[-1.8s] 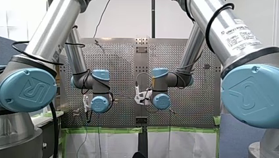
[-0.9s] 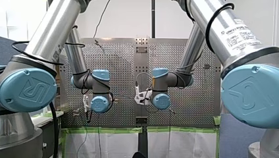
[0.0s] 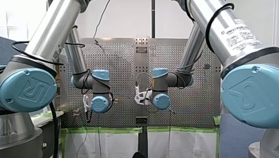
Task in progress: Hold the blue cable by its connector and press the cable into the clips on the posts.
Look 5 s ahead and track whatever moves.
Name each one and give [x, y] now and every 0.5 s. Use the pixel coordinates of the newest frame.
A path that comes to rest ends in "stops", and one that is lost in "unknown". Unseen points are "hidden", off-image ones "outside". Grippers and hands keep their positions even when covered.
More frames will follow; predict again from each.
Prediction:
blue cable: [101, 117] [101, 117] [101, 117] [101, 117] [100, 122] [100, 124] [100, 123] [100, 122] [99, 114] [98, 107] [98, 100]
robot's left gripper: [110, 96] [110, 96] [110, 96] [110, 96] [109, 101] [108, 102] [108, 102] [109, 101] [107, 93] [104, 81] [103, 67]
robot's right gripper: [149, 94] [149, 94] [149, 94] [149, 94] [147, 101] [147, 108] [147, 108] [146, 104] [144, 86] [140, 68] [141, 62]

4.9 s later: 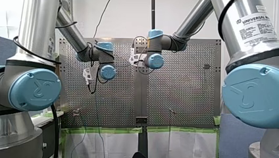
blue cable: [98, 101] [97, 97] [96, 93] [93, 93] [90, 92] [90, 91] [90, 91] [87, 92] stops
robot's left gripper: [104, 70] [101, 57] [96, 48] [94, 44] [90, 45] [87, 44] [87, 44] [86, 44] [85, 43] [85, 42] [86, 44]
robot's right gripper: [141, 61] [138, 59] [134, 50] [131, 49] [127, 47] [125, 42] [127, 41] [128, 42] [128, 42] [129, 42] [130, 42]

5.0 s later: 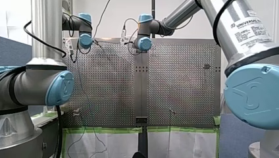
blue cable: [87, 93] [91, 94] [91, 95] [92, 95] stops
robot's left gripper: [86, 44] [86, 47] [86, 49] [86, 47] [85, 46] [85, 46] [85, 46] [85, 46] [85, 48] stops
robot's right gripper: [130, 42] [135, 47] [139, 53] [139, 48] [140, 47] [141, 43] [140, 46] [139, 46] [138, 46] stops

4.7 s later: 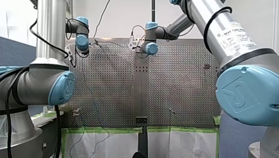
robot's left gripper: [85, 51] [86, 49] [91, 41] [93, 39] [95, 41] [94, 39] [94, 43] [93, 43] [93, 41] [92, 39] [93, 39]

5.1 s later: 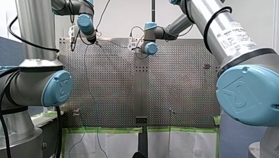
blue cable: [91, 89] [93, 90] [99, 92] [105, 94] [111, 97] [118, 102] [126, 106] [127, 107] [127, 106] [126, 106] [124, 106]
robot's left gripper: [93, 39] [96, 42] [100, 43] [108, 47] [114, 48] [116, 51] [119, 54] [120, 61] [119, 61] [120, 64] [123, 66]

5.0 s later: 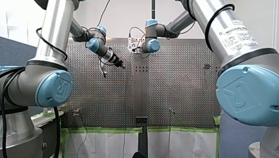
blue cable: [124, 106] [127, 106] [126, 106] [126, 106] [127, 106] [125, 106] [125, 106] [124, 106] [119, 104] [113, 101] [109, 98]
robot's left gripper: [123, 66] [124, 64] [126, 62] [127, 61] [130, 64] [131, 63] [132, 61] [131, 63] [125, 65] [116, 63] [109, 60]

